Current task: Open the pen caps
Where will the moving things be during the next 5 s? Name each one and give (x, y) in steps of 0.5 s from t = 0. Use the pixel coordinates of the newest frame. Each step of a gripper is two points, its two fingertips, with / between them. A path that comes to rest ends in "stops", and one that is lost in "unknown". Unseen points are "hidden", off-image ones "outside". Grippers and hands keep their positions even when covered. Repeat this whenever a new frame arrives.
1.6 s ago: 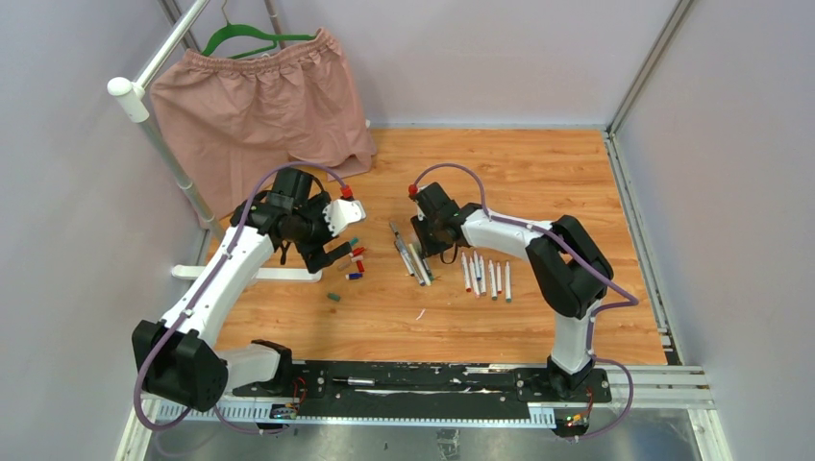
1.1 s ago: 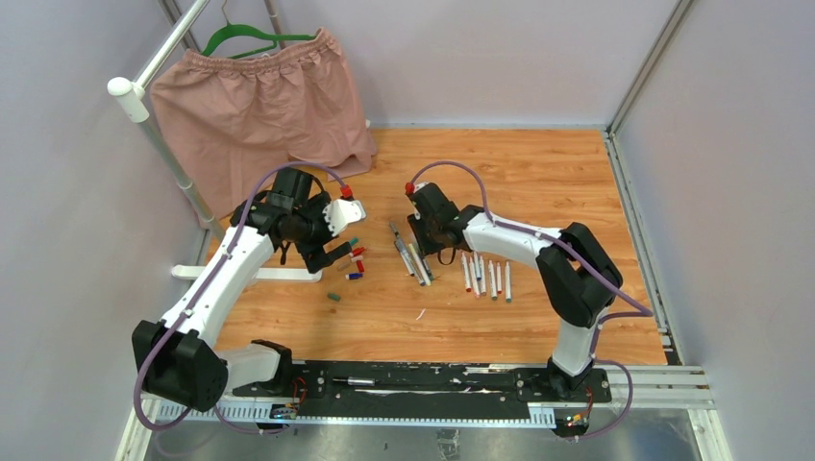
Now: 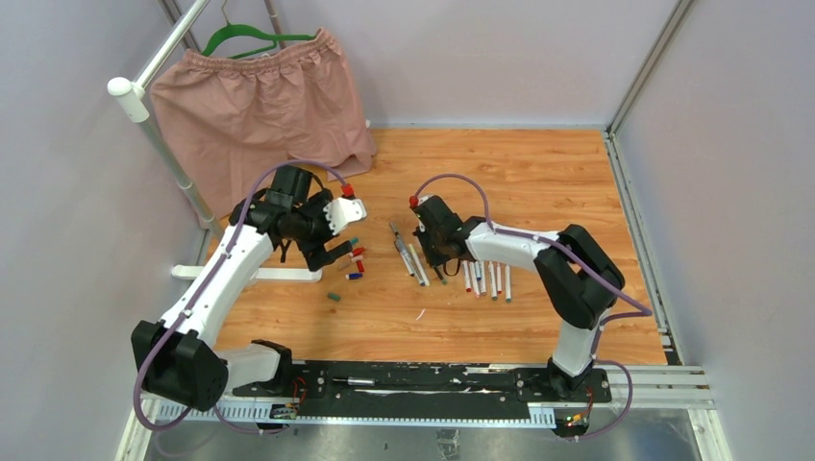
thin dark green pen: (436, 266) (416, 269) (396, 271) (397, 272) (397, 269) (401, 272) (418, 283) (445, 284) (465, 274) stops
robot's left gripper: (321, 226)/(334, 261) (348, 219)/(347, 262) (370, 238)/(359, 270) (363, 255)/(361, 259) (359, 254)/(357, 258) (357, 251)/(355, 255) (332, 230)/(331, 234) (336, 247)/(336, 251) (340, 270)/(340, 274) (338, 281)/(338, 286) (339, 263)/(340, 286)
robot's right gripper: (431, 258)/(431, 258) (401, 259)/(401, 259) (381, 263)/(381, 263) (379, 268)/(379, 268) (374, 272)/(377, 271) (376, 271)/(376, 271) (402, 295)/(402, 295) (444, 275)/(444, 274) (462, 266)/(462, 266) (460, 264)/(466, 263) (443, 248)/(449, 247)

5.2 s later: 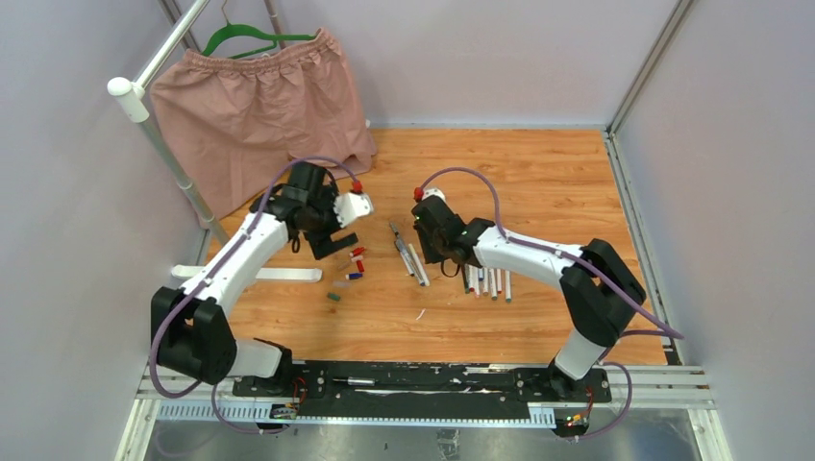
white marker with cream ends: (419, 264) (419, 264) (417, 264) (405, 267) (393, 270) (386, 283) (381, 286) (382, 277) (393, 276) (409, 283) (445, 284)
cream marker cap: (411, 248) hidden hidden hidden (373, 257) hidden hidden hidden hidden hidden hidden
robot's left gripper: (321, 216)/(334, 249) (301, 208)/(322, 238) (303, 210)/(324, 240) (313, 200)/(333, 231) (338, 225)/(341, 265) (362, 250)/(350, 287) (364, 263)/(357, 279) (358, 261)/(357, 265) (360, 256)/(358, 260) (369, 247)/(367, 252) (351, 245)/(350, 249)
robot's right gripper: (426, 253)/(432, 251) (415, 264)/(420, 262) (415, 265)/(420, 263) (423, 265)/(426, 263) (397, 257)/(399, 256) (380, 286)/(381, 285) (373, 283)/(375, 281) (371, 278)/(374, 275) (368, 276)/(368, 275) (397, 286)/(398, 286) (438, 285)/(440, 284)

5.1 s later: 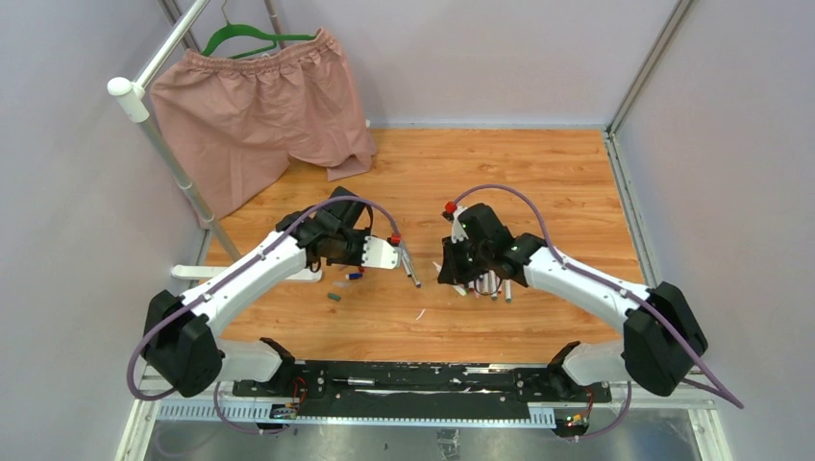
white marker with blue end: (410, 265) (410, 265) (410, 265) (410, 265) (410, 265) (412, 264) (415, 262) (405, 260) (382, 275) (376, 280) (375, 278)
translucent lilac marker cap: (402, 248) (402, 248) hidden hidden (402, 248) hidden hidden (392, 242) (364, 261) (359, 269) hidden
robot's left gripper: (351, 248)/(350, 253) (353, 270)/(353, 274) (359, 272)/(359, 277) (358, 265)/(359, 282) (341, 207)/(351, 243) (317, 204)/(333, 241) (317, 205)/(333, 241) (331, 212)/(341, 251) (356, 236)/(345, 277) (363, 249)/(350, 275) (355, 256)/(353, 260)
robot's right gripper: (441, 279)/(444, 278) (450, 265)/(456, 264) (452, 262)/(458, 260) (452, 253)/(460, 251) (417, 260)/(426, 256) (408, 264)/(416, 261) (414, 264)/(417, 263) (405, 262)/(408, 261) (380, 277)/(381, 276) (371, 280)/(372, 280) (369, 279)/(370, 278)

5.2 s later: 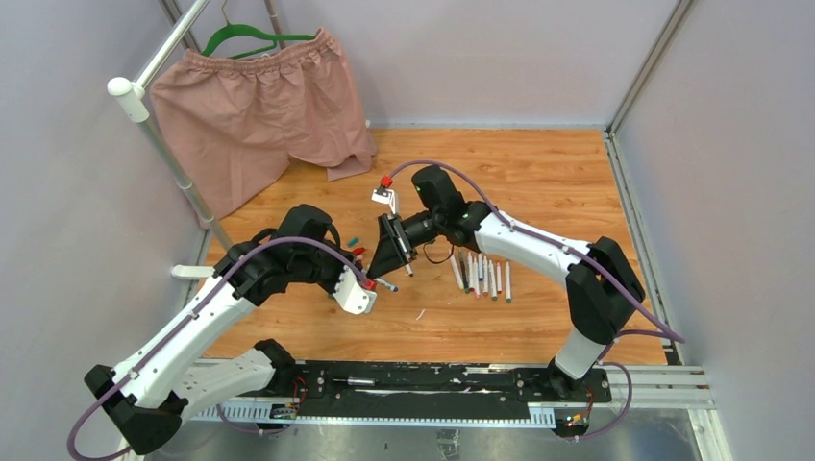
white marker with blue end: (374, 278) (377, 274) (382, 274) (389, 273) (396, 271) (404, 270) (397, 270) (391, 271) (386, 270) stops
robot's left gripper: (353, 257)/(351, 261) (352, 256)/(350, 261) (360, 254)/(358, 258) (365, 251)/(363, 256) (369, 249)/(367, 254) (375, 245)/(373, 249) (340, 215)/(333, 250) (364, 238)/(353, 276) (363, 248)/(355, 267) (358, 247)/(357, 251) (360, 244)/(357, 254)
robot's right gripper: (367, 277)/(371, 276) (366, 273)/(366, 273) (376, 274)/(376, 274) (382, 272)/(382, 272) (386, 270)/(386, 269) (398, 270)/(398, 269) (421, 309)/(421, 309) (391, 280)/(392, 280) (375, 265)/(375, 265) (369, 267)/(373, 268) (368, 271)/(369, 271)

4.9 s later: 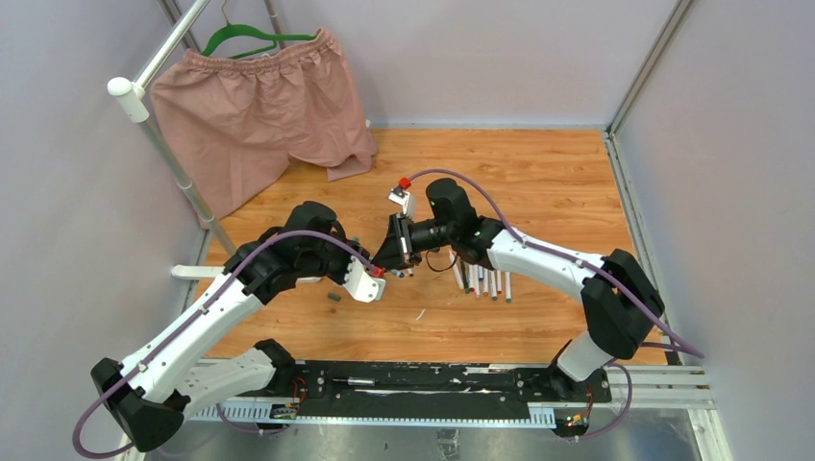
white marker with blue end: (381, 266) (380, 266) (378, 265) (386, 263) (398, 263) (410, 262) (430, 284) (447, 292) (452, 274) stops
robot's left gripper: (359, 245)/(357, 253) (360, 246)/(358, 253) (359, 248)/(358, 250) (361, 247)/(360, 250) (380, 240)/(379, 242) (389, 241)/(388, 243) (305, 210)/(305, 213) (322, 232)/(322, 235) (334, 244)/(334, 247) (338, 255)/(338, 258) (352, 279)/(352, 283)
robot's right gripper: (368, 271)/(369, 272) (366, 269)/(367, 270) (366, 270)/(367, 270) (369, 271)/(370, 271) (390, 267)/(392, 267) (401, 271)/(402, 271) (433, 321)/(434, 321) (441, 288)/(443, 287) (447, 273)/(451, 272) (446, 273)/(455, 271) (445, 261)/(462, 259)

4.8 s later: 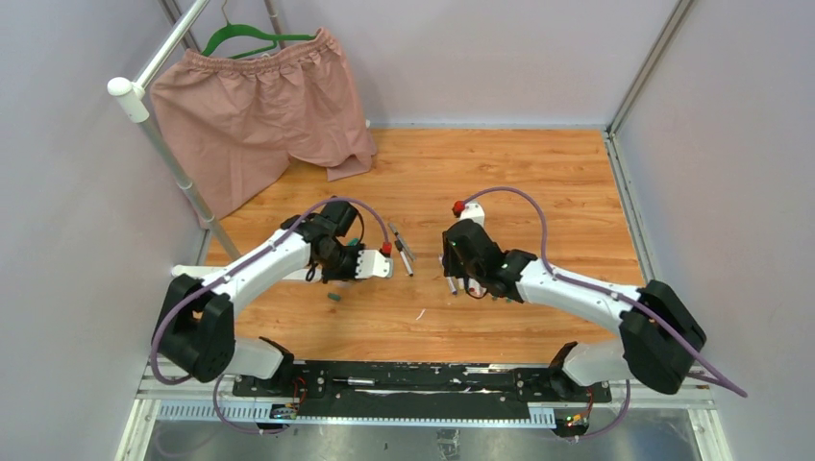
slim grey pen: (402, 241) (402, 241) (402, 241) (402, 241) (402, 241) (402, 241) (404, 243) (409, 239) (386, 252) (380, 266) (376, 279)
robot's left gripper: (348, 276)/(348, 279) (355, 286)/(354, 295) (360, 238)/(361, 275) (317, 210)/(334, 245) (319, 214)/(337, 249) (320, 215)/(338, 250) (320, 217)/(337, 252) (319, 218)/(333, 256) (333, 233)/(328, 274) (362, 247)/(347, 276) (357, 252)/(353, 260)
robot's right gripper: (444, 260)/(457, 258) (451, 270)/(469, 268) (435, 260)/(455, 257) (397, 244)/(410, 238) (404, 239)/(410, 236) (403, 244)/(411, 241) (402, 249)/(408, 246) (410, 246)/(411, 246) (392, 260)/(392, 260) (378, 278)/(378, 278) (374, 278)/(374, 278)

